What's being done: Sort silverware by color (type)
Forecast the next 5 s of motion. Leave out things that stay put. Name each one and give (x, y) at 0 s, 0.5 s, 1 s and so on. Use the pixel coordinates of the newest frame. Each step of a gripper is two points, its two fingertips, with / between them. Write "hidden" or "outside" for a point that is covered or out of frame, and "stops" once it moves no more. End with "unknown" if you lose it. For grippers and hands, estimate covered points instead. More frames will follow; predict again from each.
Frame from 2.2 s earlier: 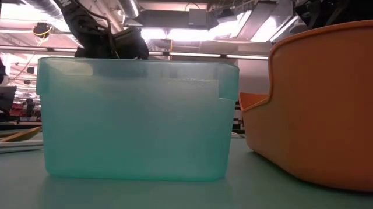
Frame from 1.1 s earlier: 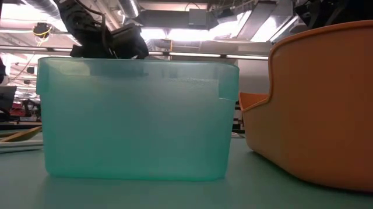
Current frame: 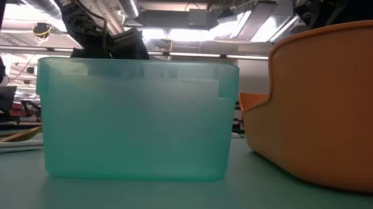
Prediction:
wooden spoon: hidden hidden hidden (204, 31) (209, 2) stops
robot's left gripper: (132, 138)/(134, 139) (146, 130)/(146, 130) (187, 84)/(187, 84) (223, 11)/(223, 10) outside outside outside outside outside outside outside
robot's right gripper: (320, 36)/(308, 38) (315, 36)/(305, 39) (293, 23)/(287, 26) (269, 4)/(268, 7) outside outside outside outside outside outside outside

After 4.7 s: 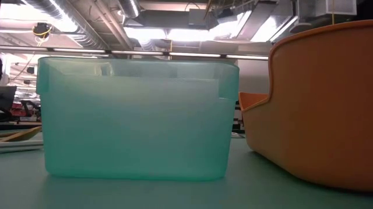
wooden spoon: (210, 1) (213, 2) (242, 7) (315, 10) (343, 14) hidden hidden hidden hidden hidden hidden

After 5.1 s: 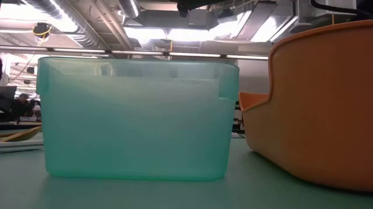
robot's left gripper: outside outside outside outside (223, 5)/outside (211, 18)/(215, 11) (161, 55)/(165, 52) (115, 86)/(120, 87) (102, 116)/(106, 118) (100, 128)/(104, 130) (99, 132)/(103, 133)
robot's right gripper: outside outside outside outside outside (357, 45)/(353, 49) (353, 44)/(349, 48) (353, 44)/(349, 48) (349, 44)/(345, 47) stops

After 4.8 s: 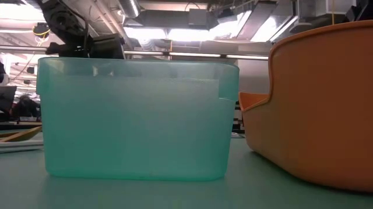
dark teal spoon: hidden hidden hidden hidden (177, 51) (181, 32) (184, 14) (186, 2) stops
robot's left gripper: (99, 131)/(103, 133) (99, 132)/(103, 133) (108, 131)/(108, 131) (149, 104)/(150, 104) (189, 50)/(189, 49) (198, 13)/(198, 12) outside outside outside outside outside
robot's right gripper: (347, 44)/(344, 47) (347, 44)/(344, 47) (346, 44)/(343, 47) (331, 37)/(328, 40) outside outside outside outside outside outside outside

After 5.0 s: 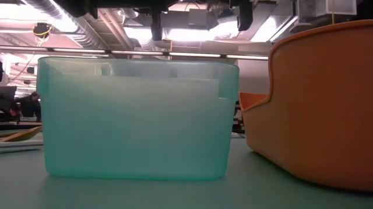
dark teal spoon: (186, 0) (186, 0) (186, 1) (186, 3) (186, 5) (185, 9) (185, 21) (219, 31) hidden hidden hidden
robot's left gripper: outside outside outside outside (199, 0)/outside (198, 5)/outside (196, 20)/(198, 9) (190, 42)/(193, 33) (188, 47)/(192, 38) stops
robot's right gripper: outside outside outside outside outside outside (188, 6)/(188, 5) (214, 31)/(214, 31) (269, 33)/(268, 33) outside (359, 12)/(358, 12)

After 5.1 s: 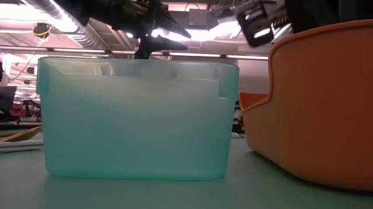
robot's left gripper: (188, 48)/(191, 39) (187, 49)/(191, 41) (187, 49)/(191, 41) (187, 49)/(191, 41) (185, 54)/(189, 46) (172, 74)/(177, 67) (115, 114)/(120, 111) (96, 114)/(101, 112) (58, 104)/(64, 104) (44, 115)/(51, 117) (35, 132)/(42, 133)
robot's right gripper: (358, 31)/(357, 32) (357, 93)/(356, 93) (350, 96)/(349, 96) (363, 93)/(337, 100) (363, 93)/(336, 100) (336, 73)/(314, 79) (280, 50)/(264, 53) (266, 57)/(252, 59) stops

